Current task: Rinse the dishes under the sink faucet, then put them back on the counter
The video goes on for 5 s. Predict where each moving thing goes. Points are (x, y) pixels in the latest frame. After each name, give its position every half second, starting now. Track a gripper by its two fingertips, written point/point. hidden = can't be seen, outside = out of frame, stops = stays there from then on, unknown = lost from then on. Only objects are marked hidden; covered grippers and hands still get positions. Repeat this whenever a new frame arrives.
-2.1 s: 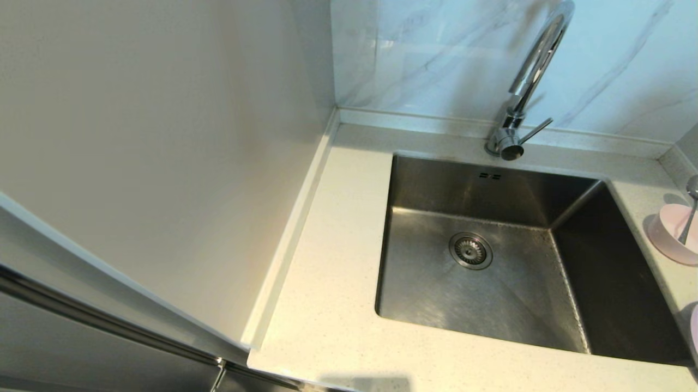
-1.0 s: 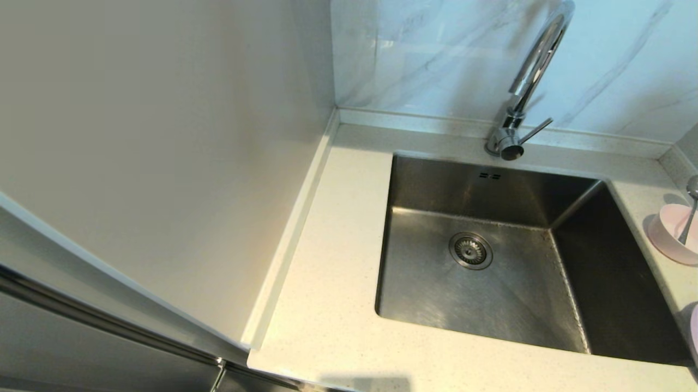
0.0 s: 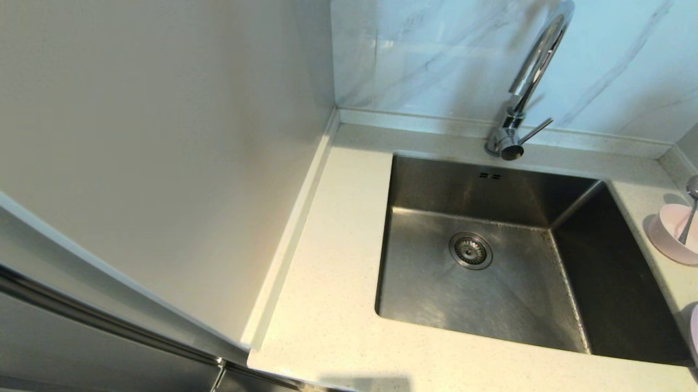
robot's right gripper: outside outside outside outside outside outside outside outside (668, 150)/(669, 150) (634, 122)/(635, 122) (599, 111)/(600, 112)

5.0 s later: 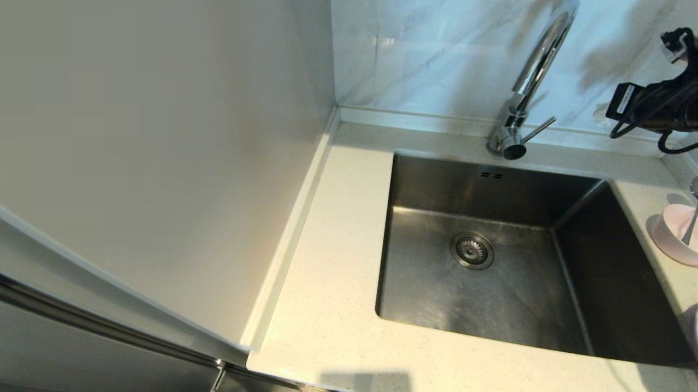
robot's right gripper: (599, 111)/(600, 112) (567, 103)/(568, 103) (551, 107)/(551, 107) (547, 112)/(548, 112) (547, 126)/(548, 126) (550, 118)/(551, 118) (568, 98)/(569, 98) (624, 85)/(625, 86) (689, 137)/(691, 138) outside outside

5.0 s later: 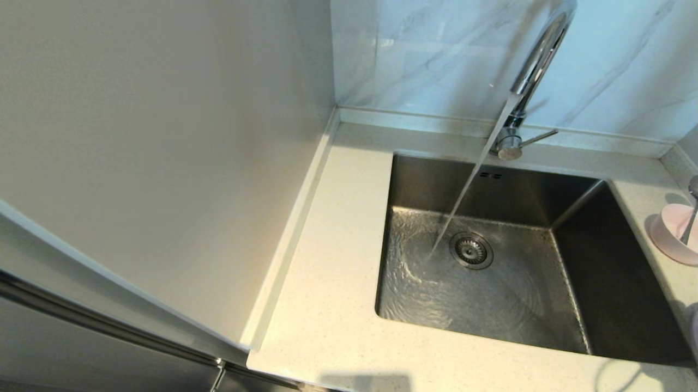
robot's right gripper: outside outside outside outside outside (685, 322)/outside (670, 320)/outside (665, 324)/outside (674, 336)/outside outside outside

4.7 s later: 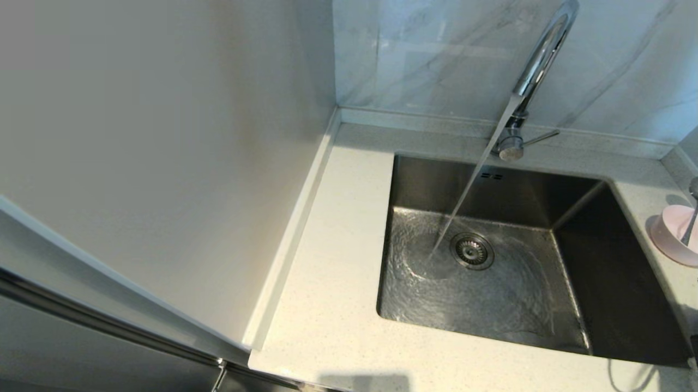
purple plate: hidden (695, 332) (687, 323) (675, 295) (631, 281) (542, 248) (491, 209) (479, 197) (486, 194) (512, 207) (522, 217)
robot's right gripper: outside outside (676, 357)/(679, 357) (662, 324)/(664, 323) (626, 316)/(627, 315) (551, 301)/(552, 299) (474, 241)/(476, 239) (459, 214)/(461, 213) (462, 203)/(464, 202) (490, 210)/(492, 209) (514, 213)/(516, 213)

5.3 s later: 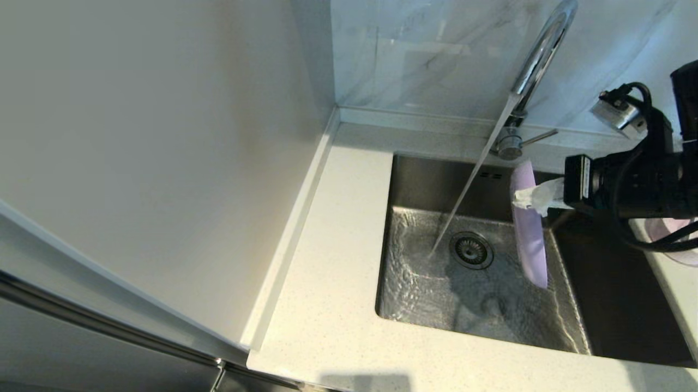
purple plate: (529, 224) (518, 228) (504, 215) (490, 200) (503, 189) (540, 183) (580, 181) (623, 184) (649, 206) (686, 141) (686, 210)
robot's right gripper: (518, 195)/(519, 196) (517, 179)/(518, 181) (502, 153)/(503, 154) (493, 142)/(494, 144) (502, 129)/(503, 131) (541, 133)/(542, 134) (586, 129)/(587, 130) (635, 132)/(635, 133) (638, 191)/(639, 191) (688, 102)/(689, 102) (689, 242)/(691, 241)

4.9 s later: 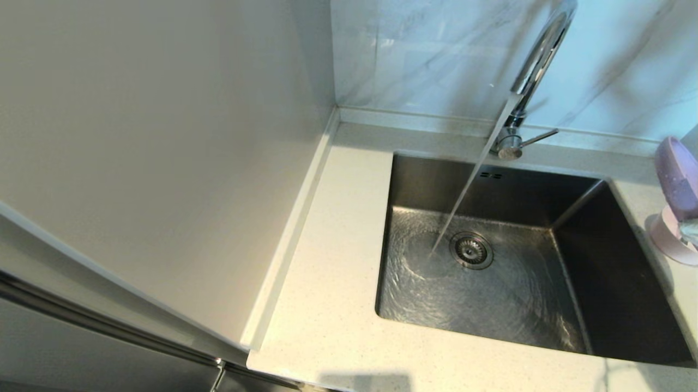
purple plate: (684, 196) (692, 250) (695, 281) (696, 305) (697, 318) (696, 319) (696, 323) (694, 335) stops
robot's right gripper: (684, 222)/(685, 221) outside outside outside outside outside outside (697, 345)/outside (677, 294)/outside (693, 247)/outside outside

